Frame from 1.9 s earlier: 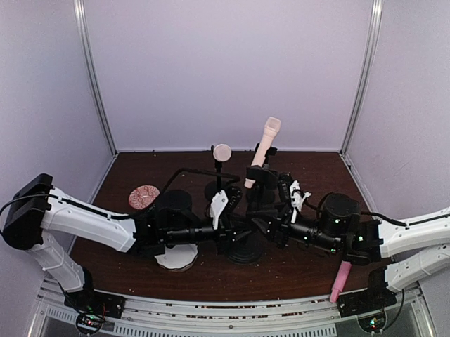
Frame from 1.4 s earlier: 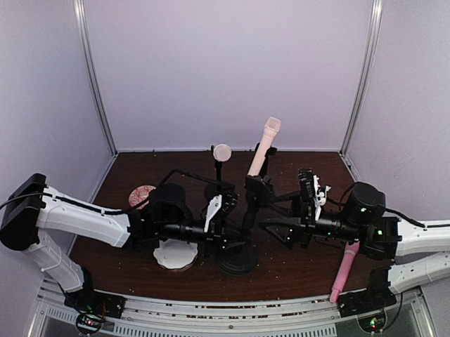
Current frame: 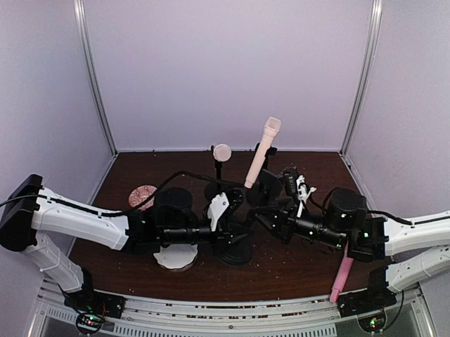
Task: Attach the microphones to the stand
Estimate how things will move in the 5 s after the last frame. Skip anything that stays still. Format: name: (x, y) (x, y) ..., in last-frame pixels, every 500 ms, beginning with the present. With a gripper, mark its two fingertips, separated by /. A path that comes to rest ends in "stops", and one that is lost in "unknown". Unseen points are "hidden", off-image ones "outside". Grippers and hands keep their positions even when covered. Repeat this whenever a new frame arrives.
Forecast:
black microphone stand: (247, 224) (231, 213) (248, 233) (252, 234) (254, 226) (264, 215) (259, 216) (251, 218) (249, 220) stops
robot's left gripper: (249, 225)/(251, 229) (232, 214)/(236, 217) (251, 238)/(252, 242) (258, 242)/(257, 246) (256, 229)/(258, 234) (223, 200)/(243, 225) (180, 146)/(208, 163) (180, 155)/(204, 174) (177, 157)/(202, 175) (175, 159)/(199, 179) (172, 155)/(195, 176)
robot's right gripper: (253, 209)/(256, 206) (253, 199)/(266, 193) (266, 226)/(274, 208) (256, 228)/(258, 219) (256, 217)/(260, 212) (268, 207)/(274, 203) (252, 217)/(259, 212) (247, 207)/(253, 204) (248, 206)/(262, 199) (301, 237)/(316, 237) (332, 254)/(346, 259)

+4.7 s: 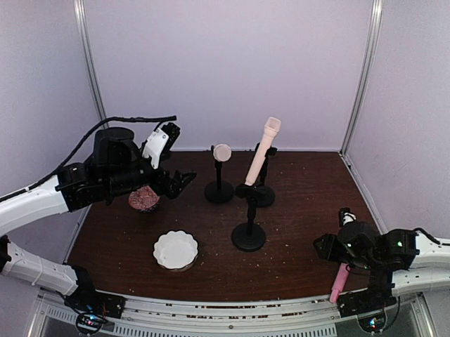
bright pink microphone: (346, 263) (346, 263) (347, 263) (340, 258) (328, 242) (298, 189) (277, 171) (266, 173) (258, 175) (254, 186) (235, 226)
robot's left gripper: (171, 154)/(195, 175) (173, 156)/(196, 177) (175, 157)/(197, 177) (175, 156)/(196, 176) (175, 156)/(196, 176) (184, 160)/(201, 177) (218, 159)/(228, 174) (246, 159)/(259, 170) (262, 167)/(268, 172) (259, 174)/(263, 181) (238, 229)/(237, 240)
robot's right gripper: (315, 243)/(331, 246) (334, 259)/(348, 264) (338, 259)/(352, 267) (336, 274)/(347, 280) (321, 251)/(330, 255) (287, 204)/(296, 204) (266, 188)/(275, 185) (253, 193)/(263, 188) (249, 198)/(259, 192) (255, 218)/(276, 199) (258, 238)/(268, 212)

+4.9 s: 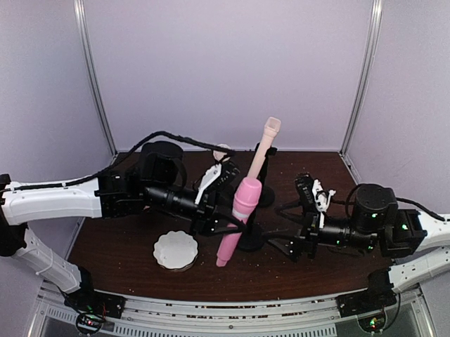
bright pink microphone: (239, 218) (228, 240) (225, 247) (235, 231) (249, 214) (249, 216) (248, 208) (235, 153) (222, 155) (213, 152) (212, 152)
robot's left gripper: (244, 216)/(245, 227) (231, 245)/(228, 256) (229, 249)/(226, 260) (231, 243)/(228, 260) (228, 239)/(227, 258) (227, 233)/(227, 249) (228, 233)/(227, 245) (219, 180)/(222, 190) (206, 185)/(209, 194) (200, 178)/(206, 185) (199, 177)/(205, 184)
robot's right gripper: (262, 236)/(275, 210) (236, 251)/(243, 226) (229, 249)/(235, 225) (235, 240)/(240, 225) (262, 207)/(268, 193) (261, 211)/(266, 197) (261, 216)/(267, 198) (276, 193)/(291, 180) (254, 210)/(269, 197) (247, 207)/(260, 194) (240, 211)/(252, 197)

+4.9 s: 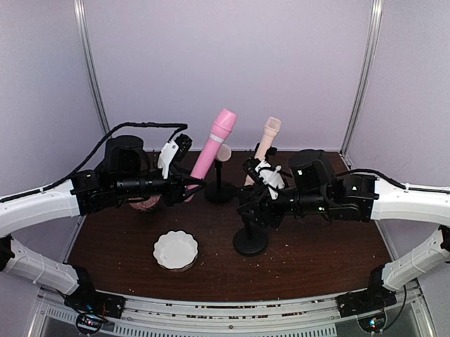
bright pink microphone: (212, 151) (216, 156) (218, 159) (219, 160) (219, 161) (221, 161) (228, 168) (236, 177) (244, 187) stops
robot's left gripper: (199, 177)/(204, 184) (201, 180)/(206, 187) (203, 185)/(207, 194) (203, 186)/(207, 194) (203, 186)/(208, 195) (204, 186)/(208, 194) (211, 190)/(214, 199) (220, 198)/(223, 208) (233, 206)/(237, 216) (236, 204)/(239, 214) (238, 204)/(241, 214)
robot's right gripper: (239, 210)/(251, 196) (254, 207)/(266, 193) (253, 204)/(268, 186) (251, 204)/(263, 189) (251, 212)/(262, 195) (255, 214)/(262, 203) (258, 214)/(263, 206) (257, 213)/(261, 206) (256, 212)/(261, 205) (254, 212)/(259, 204) (253, 216)/(264, 200)

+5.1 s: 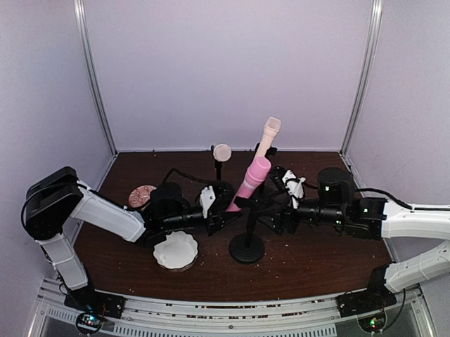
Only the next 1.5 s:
robot's left gripper: (238, 204)/(242, 214) (228, 195)/(241, 222) (188, 181)/(207, 208) (118, 133)/(149, 141)
robot's right gripper: (255, 215)/(267, 197) (267, 207)/(280, 189) (284, 200)/(304, 183) (325, 164)/(356, 157)

